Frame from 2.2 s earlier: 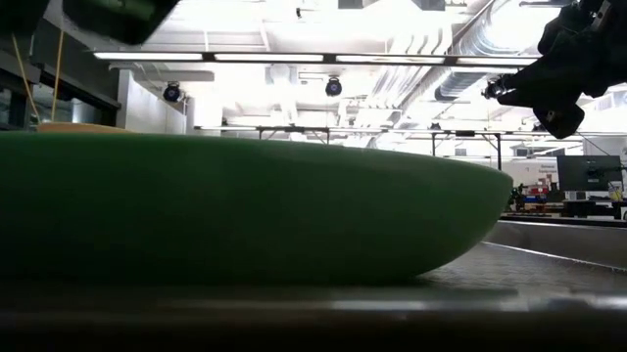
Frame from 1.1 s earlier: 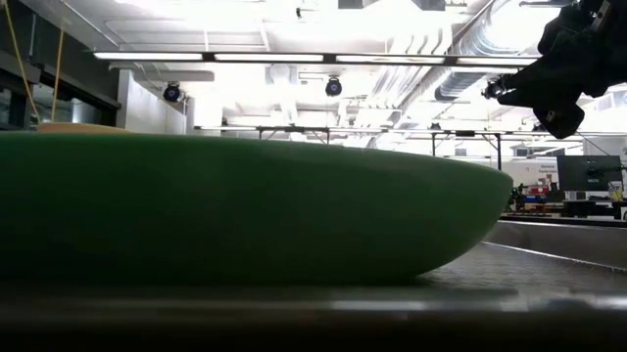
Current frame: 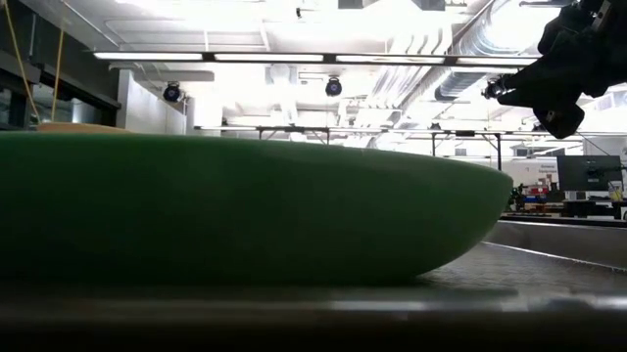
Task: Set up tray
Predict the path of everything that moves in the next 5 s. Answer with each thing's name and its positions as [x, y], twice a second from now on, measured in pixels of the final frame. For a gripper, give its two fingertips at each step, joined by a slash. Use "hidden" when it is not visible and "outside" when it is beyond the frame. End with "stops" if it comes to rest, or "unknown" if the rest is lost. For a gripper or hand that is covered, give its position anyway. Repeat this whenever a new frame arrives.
robot's left gripper: outside outside outside outside [178, 18]/[172, 18] [176, 22]/[171, 22] [166, 41]/[166, 40] [143, 60]/[147, 60] [138, 68]/[142, 67] [139, 68]/[144, 65] [122, 84]/[130, 82]

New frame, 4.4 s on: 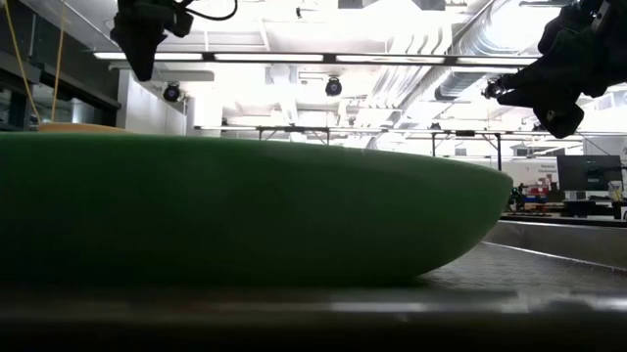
robot's left gripper: [139, 68]/[144, 66] [130, 77]/[137, 74] [95, 102]/[105, 102] [95, 102]/[105, 103] [104, 105]/[115, 107] [103, 147]/[116, 148] [102, 159]/[116, 159] [99, 159]/[113, 160] [100, 164]/[115, 165] [103, 183]/[118, 183] [108, 183]/[122, 183]

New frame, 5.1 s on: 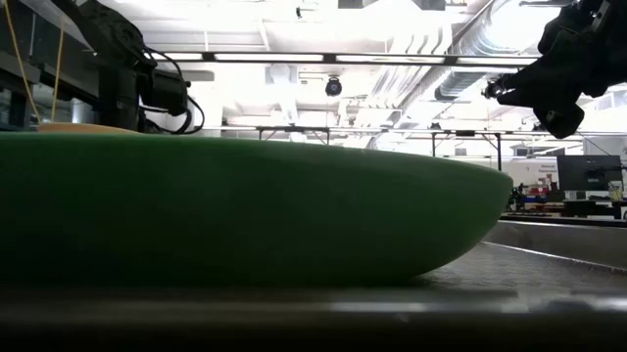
cream bowl: hidden hidden hidden hidden hidden hidden [210, 143] [213, 135] [217, 122] [219, 115] [220, 106]
robot's left gripper: [108, 183]/[122, 183] [108, 183]/[120, 183] [115, 182]/[116, 182] [121, 182]/[122, 182] [146, 165]/[147, 165] [176, 134]/[177, 134] [178, 120]/[178, 120] [181, 118]/[181, 118] [188, 113]/[188, 112] [192, 108]/[192, 107] [194, 105]/[194, 105]

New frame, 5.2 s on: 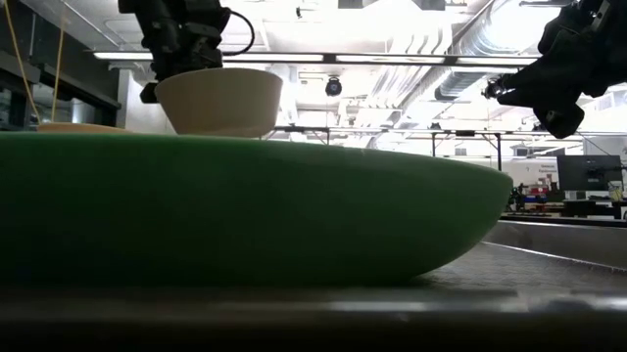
cream bowl: [220, 102] [233, 79] [245, 57] [254, 39] [248, 35] [233, 16] [229, 10] [225, 8] [218, 4] [213, 2] [208, 1]
robot's left gripper: [195, 102]/[195, 102] [207, 83]/[207, 82] [225, 53]/[225, 52] [235, 51]/[235, 51] [230, 49]/[230, 48] [221, 29]/[221, 28] [219, 27]/[219, 26] [219, 27]/[219, 26] [214, 25]/[215, 24] [212, 6]/[212, 5] [213, 4]/[213, 3]

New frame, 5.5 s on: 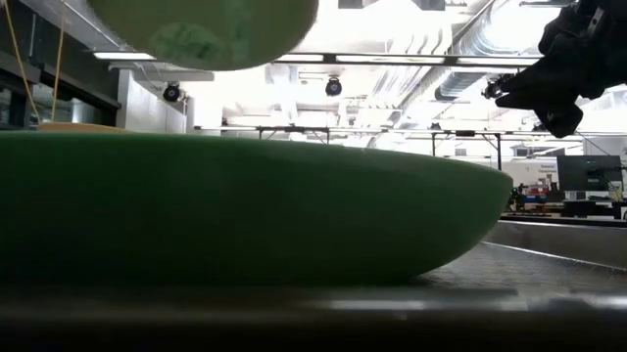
cream bowl: [203, 0] [205, 0] [208, 0] [210, 0] [222, 9] [210, 43] [221, 64] [210, 106] [232, 113] [224, 100] [218, 108]
robot's left gripper: [208, 11]/[208, 10] [209, 6]/[209, 5] [212, 5]/[212, 4] [214, 3]/[214, 2] [235, 30]/[235, 28] [233, 65]/[233, 64] [233, 79]/[233, 78] [235, 109]/[235, 108] [244, 109]/[244, 109] [237, 116]/[237, 116] [237, 125]/[237, 124]

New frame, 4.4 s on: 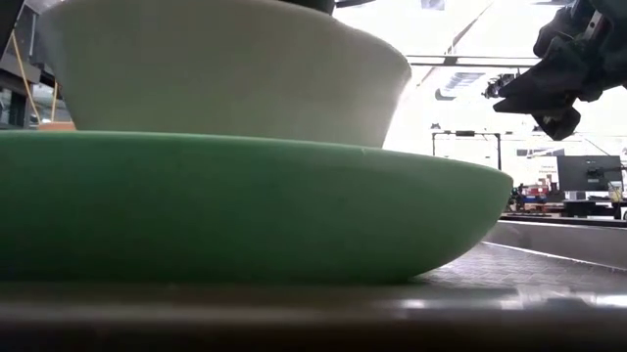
cream bowl: [225, 99] [219, 106] [218, 119] [218, 133] stops
robot's left gripper: [240, 109]/[240, 109] [237, 125]/[237, 124] [231, 128]/[231, 127] [235, 130]/[235, 129] [236, 133]/[237, 127] [237, 135]/[238, 129] [237, 132]/[237, 126] [232, 130]/[232, 123] [240, 118]/[241, 111] [273, 36]/[274, 27] outside

